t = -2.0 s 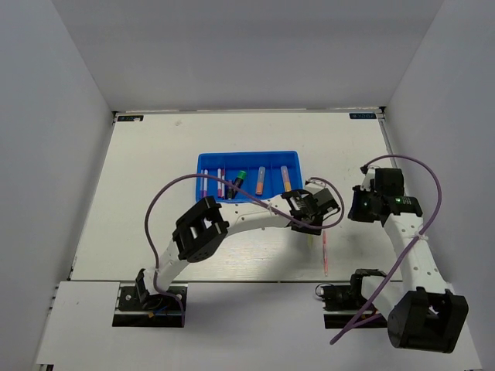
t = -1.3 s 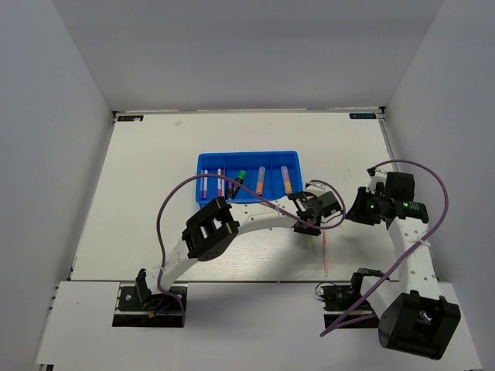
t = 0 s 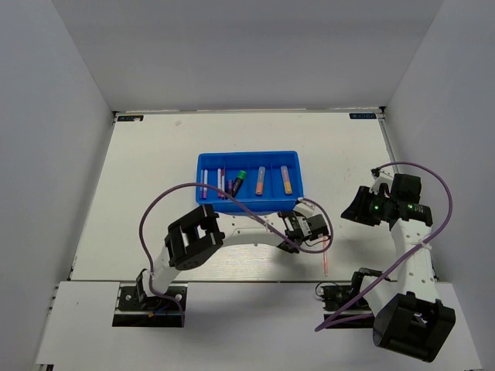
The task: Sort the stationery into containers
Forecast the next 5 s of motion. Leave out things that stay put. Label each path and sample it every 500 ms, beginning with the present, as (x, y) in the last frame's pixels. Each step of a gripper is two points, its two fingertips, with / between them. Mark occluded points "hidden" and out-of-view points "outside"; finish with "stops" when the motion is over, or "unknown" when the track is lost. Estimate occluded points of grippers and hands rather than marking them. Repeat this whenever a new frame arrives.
thin yellow pen: hidden hidden (275, 206) (280, 183) (282, 168) (273, 180) (257, 187) (242, 200) (230, 221) (224, 230) (222, 231)
robot's left gripper: (284, 246)/(285, 246) (281, 254)/(282, 255) (274, 217)/(275, 218) (287, 169)/(288, 169) (283, 174)/(284, 174) (273, 186)/(274, 186) (256, 177)/(257, 177) (241, 221)/(242, 222) (224, 237)/(225, 237) (221, 238)/(222, 239) (219, 240)/(220, 240)
robot's right gripper: (343, 215)/(348, 216) (341, 214)/(349, 216) (340, 214)/(348, 216) (338, 215)/(346, 217) (336, 218)/(344, 219) (334, 221)/(342, 222) (334, 218)/(341, 218) (316, 167)/(322, 165) (281, 160)/(288, 158) (281, 176)/(288, 173) (282, 183)/(290, 179)

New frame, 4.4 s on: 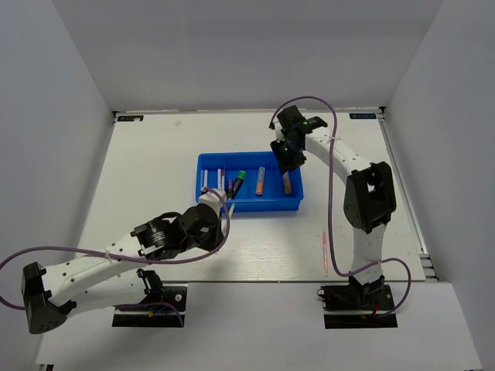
thin yellow pen: (224, 230) (222, 230) (221, 231) (221, 231) (220, 232) (219, 232) (218, 232) (218, 233) (218, 233) (228, 226) (243, 200)
yellow-orange highlighter: (286, 180) (287, 180) (288, 180) (287, 180) (285, 179) (282, 180) (280, 173) (279, 163) (264, 165) (261, 178) (263, 183)
robot's left gripper: (222, 237)/(223, 238) (219, 240)/(221, 241) (219, 240)/(220, 241) (219, 240)/(220, 241) (218, 240)/(219, 241) (216, 241)/(217, 241) (215, 242)/(216, 242) (215, 242)/(216, 242) (215, 242)/(216, 242) (222, 237)/(223, 237) (243, 209)/(244, 209)
robot's right gripper: (282, 174)/(288, 171) (281, 182)/(289, 179) (282, 183)/(290, 180) (283, 182)/(291, 178) (283, 183)/(290, 179) (279, 186)/(283, 184) (278, 185)/(283, 184) (278, 167)/(282, 165) (262, 163)/(266, 162) (259, 181)/(265, 179) (271, 173)/(271, 173)

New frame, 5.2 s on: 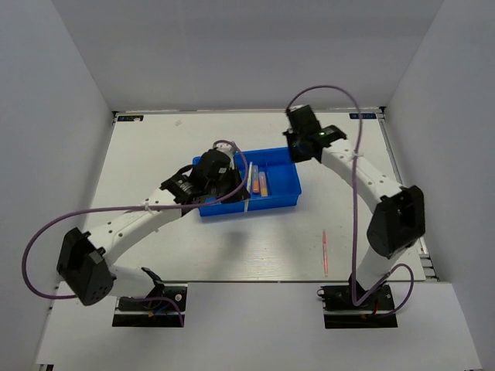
thin yellow pen: (248, 187) (282, 159) (282, 176) (284, 180) stops
thin pink pen: (325, 253) (325, 253) (325, 253) (325, 253) (325, 253) (326, 253) (331, 249) (316, 213) (297, 176) (281, 170) (278, 179)
robot's left gripper: (248, 196)/(249, 196) (285, 162)/(286, 162) (276, 178)/(286, 175) (272, 187)/(273, 187) (238, 239)/(258, 247) (226, 244)/(247, 252) (221, 245)/(241, 252) (217, 245)/(238, 253) (214, 243)/(235, 250) (208, 240)/(233, 247) (199, 228)/(224, 233)
robot's right gripper: (295, 158)/(295, 158) (313, 185)/(326, 182) (314, 199)/(331, 194) (320, 220)/(326, 217) (322, 242)/(331, 239) (324, 244)/(330, 242) (327, 242)/(328, 242) (313, 204)/(313, 204) (291, 145)/(292, 145) (278, 158)/(290, 158) (299, 168)/(321, 163)

